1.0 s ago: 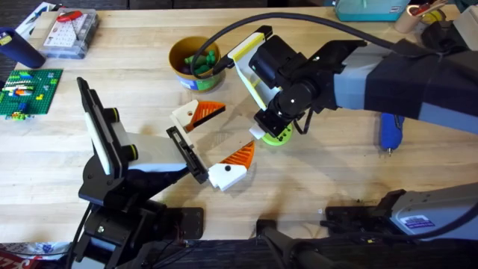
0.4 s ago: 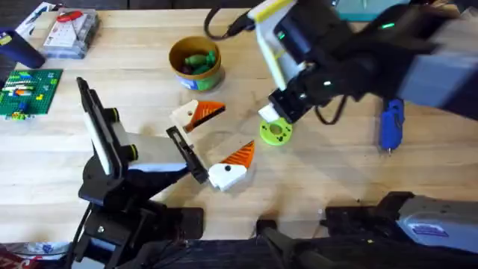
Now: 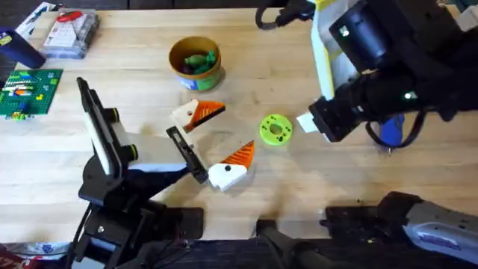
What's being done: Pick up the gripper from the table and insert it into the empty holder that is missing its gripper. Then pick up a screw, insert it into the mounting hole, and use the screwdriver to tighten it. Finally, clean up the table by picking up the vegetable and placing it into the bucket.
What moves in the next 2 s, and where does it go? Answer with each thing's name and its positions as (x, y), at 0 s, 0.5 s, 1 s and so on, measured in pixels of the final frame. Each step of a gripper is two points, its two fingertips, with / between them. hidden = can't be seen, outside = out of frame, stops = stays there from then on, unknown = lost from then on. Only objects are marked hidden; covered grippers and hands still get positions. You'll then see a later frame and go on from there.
right gripper: (314, 122)/(318, 126) (285, 137)/(289, 140) (279, 136)/(282, 139) stops

